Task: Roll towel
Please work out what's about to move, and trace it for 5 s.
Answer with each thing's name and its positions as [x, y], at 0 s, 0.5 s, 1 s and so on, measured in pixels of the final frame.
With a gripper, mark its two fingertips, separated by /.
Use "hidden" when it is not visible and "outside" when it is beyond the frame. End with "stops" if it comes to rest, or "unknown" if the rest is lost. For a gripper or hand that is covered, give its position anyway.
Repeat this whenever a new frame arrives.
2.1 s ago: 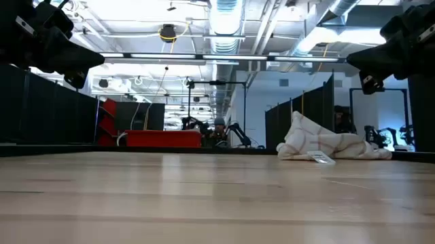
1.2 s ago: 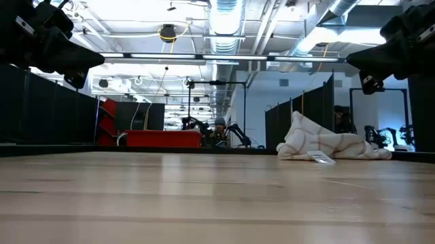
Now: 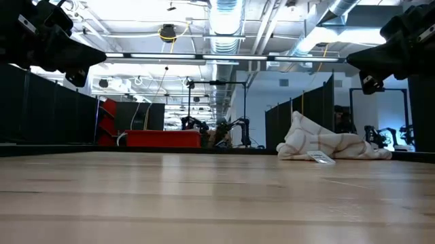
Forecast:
white towel with red checks: [325, 142] [325, 142] [325, 142] [325, 142] [325, 142] [325, 142] [325, 142] [325, 142] [325, 142] [321, 141] [313, 139]
robot's left gripper: [105, 57]/[105, 57] [115, 63]/[115, 63] [115, 65]/[115, 65] [115, 65]/[115, 65] [115, 65]/[115, 65] [115, 68]/[115, 68] stops
robot's right gripper: [349, 59]/[348, 60] [345, 48]/[345, 48] [334, 19]/[334, 20] [300, 46]/[301, 46] [284, 84]/[287, 84] [301, 120]/[306, 120] [298, 128]/[302, 129] [302, 143]/[306, 144] [296, 143]/[300, 144] stops

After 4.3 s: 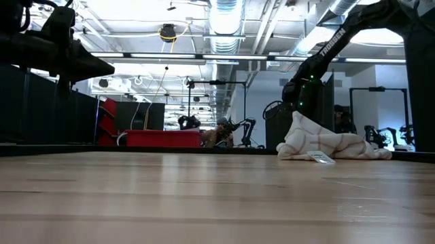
white towel with red checks: [325, 142] [316, 140] [308, 138] [284, 135] [257, 128] [241, 115] [224, 103] [214, 133] [209, 151] stops
robot's left gripper: [114, 71]/[114, 71] [114, 71]/[114, 71] [114, 70]/[114, 70] [114, 68]/[114, 68] [115, 69]/[115, 69] [116, 63]/[116, 63] [126, 68]/[126, 68] [142, 64]/[142, 64] [147, 81]/[147, 81] [141, 84]/[141, 83] [139, 86]/[139, 86]
robot's right gripper: [296, 143]/[300, 144] [300, 144]/[300, 144] [289, 125]/[289, 125] [265, 73]/[265, 73] [243, 14]/[243, 14] outside outside outside [266, 29]/[266, 29] [289, 90]/[291, 91] [309, 128]/[307, 126]

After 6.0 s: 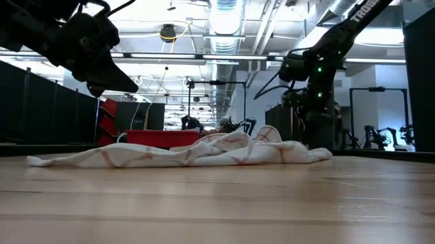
white towel with red checks: [208, 152] [208, 152] [210, 151] [212, 150] [212, 150] [212, 149] [212, 149] [207, 149] [199, 143] [201, 145] [202, 142]
robot's left gripper: [137, 89]/[137, 89] [137, 89]/[137, 89] [137, 89]/[137, 89] [169, 83]/[169, 82] [181, 136]/[185, 134] [188, 151]/[192, 149] [190, 159]/[193, 157] [181, 157]/[182, 157] [188, 119]/[188, 119] [190, 124]/[192, 122] [188, 141]/[189, 140]
robot's right gripper: [304, 142]/[302, 139] [302, 146]/[299, 142] [311, 143]/[311, 143] [309, 114]/[309, 114] [303, 113]/[303, 113] stops

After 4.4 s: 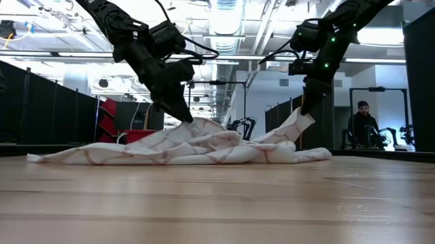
white towel with red checks: [200, 145] [203, 147] [202, 122] [201, 97] [200, 92] [200, 101] [200, 110] [207, 122] [211, 129] stops
robot's left gripper: [190, 123]/[191, 122] [187, 142]/[189, 140] [172, 98]/[172, 98] [153, 49]/[153, 49] [152, 25]/[152, 25] [146, 32]/[146, 32] [157, 29]/[156, 27] [156, 76]/[155, 74] [195, 118]/[196, 116] [213, 140]/[212, 138] [213, 143]/[211, 141]
robot's right gripper: [303, 113]/[303, 113] [303, 113]/[303, 113] [306, 113]/[306, 113] [286, 76]/[286, 76] [285, 46]/[285, 46] [289, 48]/[289, 48] [291, 50]/[291, 50] [291, 50]/[291, 50] [292, 50]/[292, 50] [295, 52]/[295, 52] [296, 52]/[296, 52]

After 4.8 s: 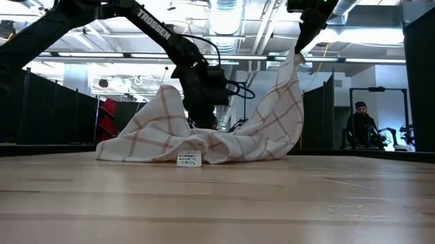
white towel with red checks: [214, 128] [214, 128] [214, 128] [214, 124] [214, 106] [214, 87] [206, 74] [208, 72] [214, 74] [212, 75] [228, 77]
robot's left gripper: [213, 143]/[212, 141] [211, 149]/[209, 147] [209, 149]/[208, 148] [198, 138]/[198, 138] [183, 62]/[183, 62] outside outside outside outside outside outside
robot's right gripper: [296, 53]/[296, 53] [295, 52]/[295, 52] [296, 53]/[296, 53] [296, 53]/[296, 53] [299, 55]/[299, 55] [302, 36]/[302, 36] outside outside outside outside outside

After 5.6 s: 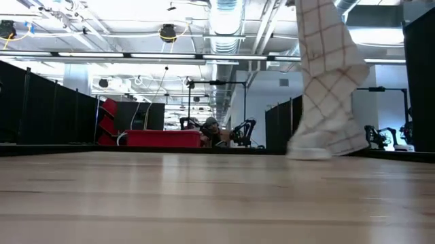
white towel with red checks: [328, 81] [317, 84] [317, 85] [319, 86] [318, 85] [317, 85] [316, 84] [315, 84] [300, 81] [264, 79] [222, 79]
robot's left gripper: outside [198, 18]/[198, 18] [222, 48]/[223, 46] [246, 48]/[247, 47] [266, 75]/[268, 72] [280, 73]/[281, 69] [285, 68]/[283, 63] [290, 66]/[289, 61] [243, 82]/[243, 82] outside outside

